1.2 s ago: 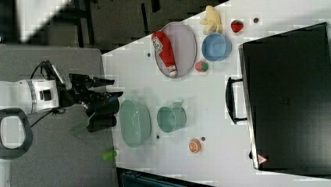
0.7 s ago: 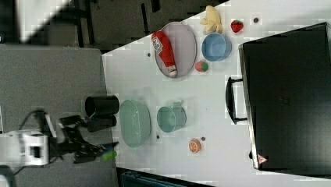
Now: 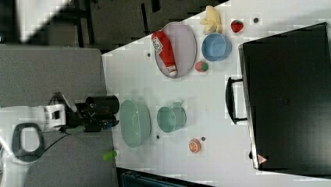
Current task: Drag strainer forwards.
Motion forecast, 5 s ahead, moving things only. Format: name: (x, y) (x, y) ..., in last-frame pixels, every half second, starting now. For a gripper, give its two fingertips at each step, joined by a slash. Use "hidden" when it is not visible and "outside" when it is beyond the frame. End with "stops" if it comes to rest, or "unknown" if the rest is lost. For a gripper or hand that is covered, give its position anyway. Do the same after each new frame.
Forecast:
green oval strainer: (135, 123) (135, 123) (135, 123) (135, 123) (135, 120) (134, 118) (133, 107) (131, 96) (130, 89) (130, 85) (129, 85)
black robot gripper: (114, 118)/(119, 122) (121, 114)/(125, 122) (127, 110)/(130, 123) (133, 106)/(135, 123) (132, 102)/(135, 118) (131, 97)/(135, 113) (130, 86)/(135, 102) (130, 74)/(135, 90) (127, 67)/(132, 83) (127, 68)/(130, 85) (128, 76)/(131, 92)

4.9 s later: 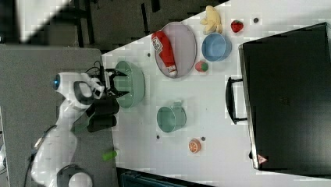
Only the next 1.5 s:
black robot gripper: (127, 75)/(129, 92) (130, 76)/(135, 94) (133, 77)/(141, 96) (135, 77)/(147, 98)

